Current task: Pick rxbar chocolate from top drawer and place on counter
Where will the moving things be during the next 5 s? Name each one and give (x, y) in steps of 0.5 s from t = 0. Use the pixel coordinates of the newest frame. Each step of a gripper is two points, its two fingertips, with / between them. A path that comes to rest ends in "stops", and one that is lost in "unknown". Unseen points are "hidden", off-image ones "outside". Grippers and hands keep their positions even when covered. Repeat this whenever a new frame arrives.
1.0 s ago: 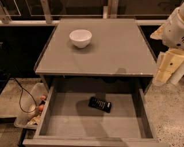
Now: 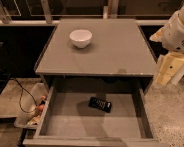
white robot gripper with yellow fingers: (150, 38)/(155, 86) (150, 43)/(157, 91) (151, 48)/(158, 95) (150, 53)/(159, 101) (148, 59)/(158, 110) (149, 59)/(158, 110) (148, 63)/(157, 114) (147, 67)/(155, 117) (146, 68)/(154, 117) (143, 72)/(150, 120) (142, 73)/(150, 122)

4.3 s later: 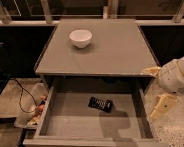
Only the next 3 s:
white robot gripper with yellow fingers: (143, 71)/(149, 119) (142, 72)/(150, 121) (142, 73)/(150, 123) (142, 74)/(151, 124) (140, 74)/(146, 123) (141, 76)/(147, 126) (141, 77)/(147, 127)

